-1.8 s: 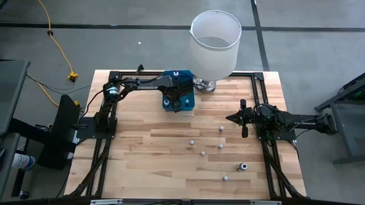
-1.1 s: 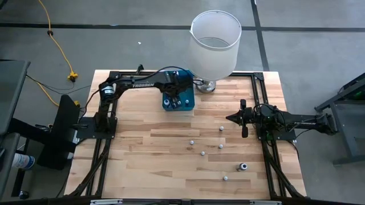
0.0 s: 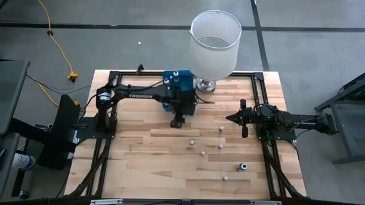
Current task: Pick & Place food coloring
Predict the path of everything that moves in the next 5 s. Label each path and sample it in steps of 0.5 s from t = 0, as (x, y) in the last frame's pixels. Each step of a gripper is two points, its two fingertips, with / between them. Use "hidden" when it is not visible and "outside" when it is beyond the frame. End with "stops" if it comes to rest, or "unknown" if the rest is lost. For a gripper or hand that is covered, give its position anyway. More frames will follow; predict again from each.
robot's left gripper: (186, 115)/(184, 122) (194, 131)/(190, 138) (194, 135)/(192, 142) (192, 134)/(193, 141) (193, 138)/(193, 145) (194, 138)/(194, 146) (193, 139)/(193, 144) (193, 141)/(193, 142) (191, 134)/(191, 135) (183, 118)/(184, 119) (175, 100)/(176, 101)

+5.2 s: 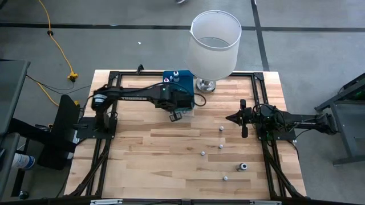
robot's left gripper: (173, 100)/(173, 101) (180, 99)/(181, 100) (185, 99)/(185, 101) (186, 102)/(185, 103) (185, 104)/(185, 105) (185, 104)/(185, 105) (185, 104)/(185, 105) (185, 101)/(184, 106) (185, 98)/(185, 104) (185, 95)/(184, 101) (187, 101)/(187, 106)

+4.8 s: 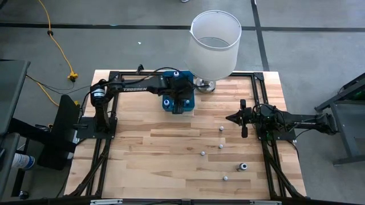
robot's left gripper: (185, 96)/(185, 102) (185, 112)/(184, 118) (177, 122)/(177, 122) (164, 119)/(164, 119) (148, 118)/(148, 118) (142, 116)/(142, 116) (140, 110)/(140, 110) (142, 112)/(142, 112) (144, 116)/(144, 116) stops

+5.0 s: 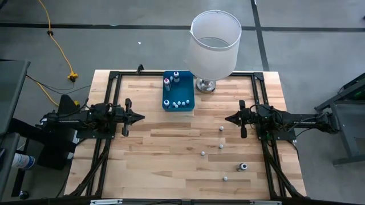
robot's right gripper: (225, 119)/(225, 119) (225, 119)/(225, 119) (225, 119)/(225, 119) (225, 119)/(225, 119) (238, 112)/(238, 112) (246, 126)/(246, 126) (250, 148)/(250, 148) (254, 161)/(253, 158) (252, 170)/(248, 161) (247, 173)/(244, 164) (245, 172)/(243, 165)

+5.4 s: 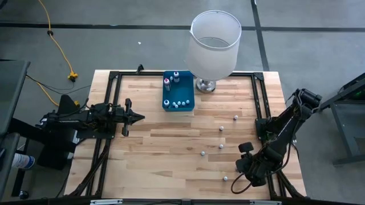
large food coloring bottle: (241, 168) (234, 165) (230, 162) (202, 137) hidden hidden hidden hidden hidden hidden hidden
robot's right gripper: (244, 171)/(242, 166) (238, 167)/(236, 162) (231, 161)/(231, 157) (205, 137)/(206, 132) (187, 114)/(189, 110) (184, 98)/(187, 94) (185, 95)/(188, 92) (184, 95)/(187, 93) (182, 95)/(185, 93) (182, 94)/(185, 92) (185, 95)/(189, 93)

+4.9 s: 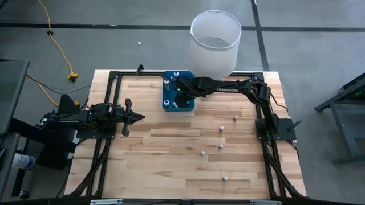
robot's right gripper: (185, 95)/(188, 93) (186, 96)/(190, 93) (184, 95)/(190, 92) (184, 95)/(190, 90) (188, 97)/(195, 92) (197, 108)/(203, 102) (210, 123)/(216, 117) (224, 139)/(230, 133) (238, 135)/(240, 128) (241, 128)/(243, 121) (236, 123)/(241, 118)

